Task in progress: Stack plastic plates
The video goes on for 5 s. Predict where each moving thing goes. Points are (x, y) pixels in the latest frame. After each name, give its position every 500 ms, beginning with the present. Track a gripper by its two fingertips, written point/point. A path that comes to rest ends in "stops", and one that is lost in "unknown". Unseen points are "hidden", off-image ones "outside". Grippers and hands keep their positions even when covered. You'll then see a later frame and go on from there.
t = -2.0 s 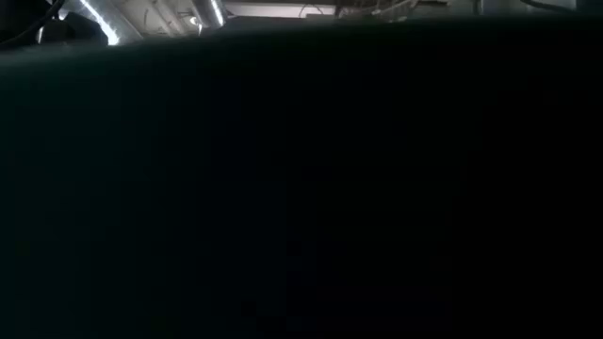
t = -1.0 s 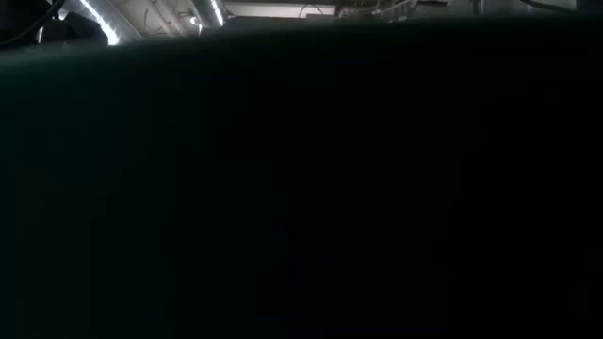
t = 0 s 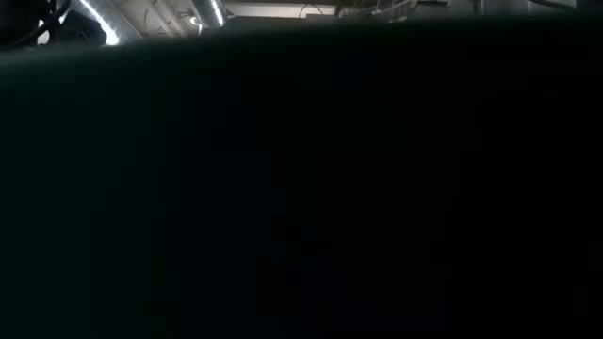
dark green plate: (311, 188) (311, 188) (311, 188) (311, 188) (311, 188) (311, 188) (311, 188) (311, 188) (311, 186) (313, 199) (319, 229)
robot's left gripper: (164, 86)/(164, 85) (164, 59)/(163, 58) (166, 40)/(166, 40) (169, 45)/(169, 44) (172, 41)/(172, 39) (172, 25)/(171, 23) (163, 3)/(162, 1) (165, 8)/(165, 6) stops
robot's right gripper: (471, 98)/(471, 98) (469, 86)/(469, 86) (453, 92)/(453, 92) (420, 84)/(420, 84) (390, 94)/(390, 94) (395, 57)/(395, 57) (380, 97)/(376, 106) (424, 173)/(421, 185) (417, 220)/(416, 228) (410, 222)/(410, 223) (400, 192)/(400, 192)

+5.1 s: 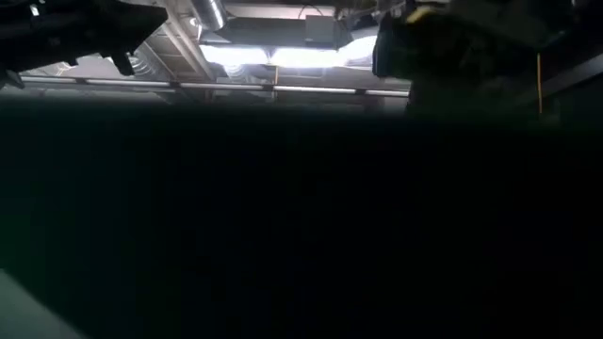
dark green plate: (320, 235) (383, 108) (333, 130) (324, 169) (318, 191) (317, 198) stops
robot's right gripper: (395, 172)/(395, 173) (371, 89)/(371, 90) (348, 101)/(348, 101) (347, 150)/(348, 150) (341, 174)/(342, 174) (346, 167)/(350, 170) (387, 110)/(388, 114) (435, 75)/(432, 81) (511, 82)/(497, 91) outside outside

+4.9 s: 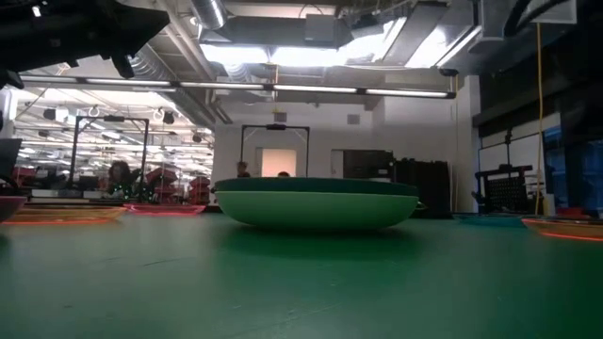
pale gray plate: hidden hidden hidden hidden (499, 77) (336, 121) (322, 166) (320, 174) (318, 184) hidden hidden
robot's left gripper: (169, 17)/(168, 15) (169, 17)/(168, 15) (169, 17)/(168, 15) (169, 17)/(168, 16) (169, 17)/(168, 16) (168, 16)/(168, 14) (167, 14)/(167, 12) (167, 14)/(167, 12) (167, 14)/(167, 12) (167, 14)/(167, 12) (194, 41)/(191, 33)
robot's right gripper: outside outside outside outside (433, 123)/(433, 124) (358, 130)/(358, 130) (345, 168)/(345, 168) (343, 174)/(343, 174) (343, 181)/(343, 181) (341, 178)/(345, 183) (363, 112)/(359, 118)

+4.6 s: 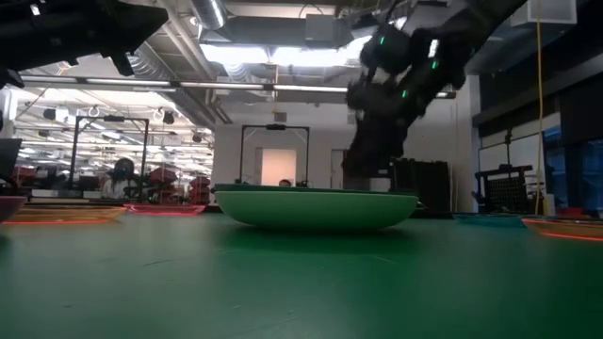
magenta plate: (4, 209) (4, 209) (4, 209) (4, 209) (4, 209) (2, 209) (4, 209) (21, 201) (98, 159) (230, 107) (297, 134)
robot's left gripper: (167, 14)/(167, 12) (200, 47)/(195, 36) (183, 71)/(173, 58) (98, 143)/(78, 135) (49, 179)/(19, 177) (22, 206)/outside (3, 220)/outside (11, 214)/(10, 214) (138, 122)/(137, 122) (229, 99)/(229, 99) (271, 124)/(271, 124)
robot's right gripper: (343, 158)/(347, 164) (377, 115)/(369, 121) (404, 105)/(391, 111) (398, 101)/(386, 108) (399, 103)/(387, 110) (398, 104)/(387, 110) (397, 104)/(386, 110) (393, 104)/(383, 108) (387, 107)/(380, 109) (371, 69)/(368, 72) (364, 59)/(364, 61)

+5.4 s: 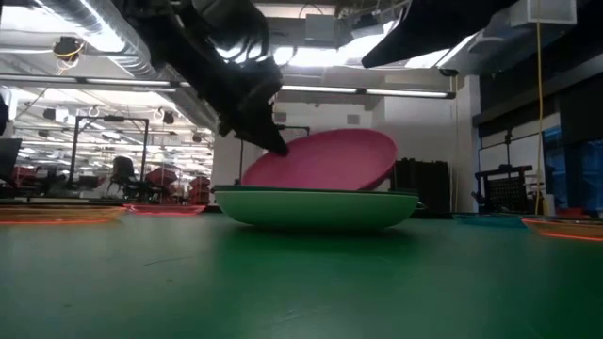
magenta plate: (318, 167) (318, 176) (318, 185) (318, 192) stops
translucent orange plate: (579, 229) (579, 229) (579, 229) (579, 229) (579, 229) (579, 229) (565, 222) (532, 206) (499, 190) (429, 153) (356, 136)
robot's left gripper: (285, 153)/(285, 153) (281, 162)/(284, 161) (284, 126)/(287, 123) (288, 78)/(289, 75) (280, 45)/(281, 41) (280, 47)/(281, 42) (280, 47)/(281, 43) (280, 47)/(281, 43) (280, 48)/(281, 43) (281, 47)/(281, 43) (255, 14)/(253, 8)
robot's right gripper: (365, 61)/(365, 62) (371, 70)/(370, 70) (374, 75)/(373, 75) (440, 125)/(431, 128) (552, 179)/(547, 181) (572, 224)/(570, 219) (567, 235)/(566, 227) (562, 229)/(562, 228) (525, 196)/(525, 196) (437, 133)/(437, 133) (367, 89)/(367, 89)

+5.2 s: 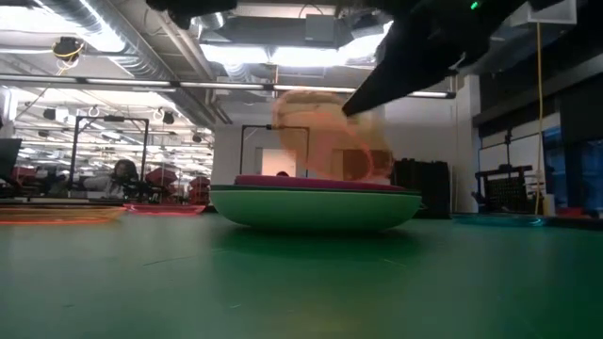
translucent orange plate: (58, 215) (58, 215) (58, 215) (58, 215) (58, 215) (58, 215) (66, 209) (88, 200) (125, 172) (199, 123) (247, 109)
robot's left gripper: (236, 3)/outside (229, 3)/outside (229, 4)/outside (183, 107)/(180, 103) (118, 183)/(117, 184) (96, 210)/(94, 213) (84, 221)/(83, 224) (87, 218)/(87, 218) (126, 164)/(126, 165) (193, 101)/(193, 101) (276, 98)/(276, 98)
robot's right gripper: (344, 111)/(344, 111) (334, 164)/(334, 164) (338, 171)/(337, 169) (391, 100)/(382, 99) (403, 98)/(392, 97) (403, 97)/(392, 97) (403, 97)/(392, 97) (402, 96)/(391, 96) (401, 96)/(391, 96) (401, 96)/(391, 96) (392, 57)/(383, 56)

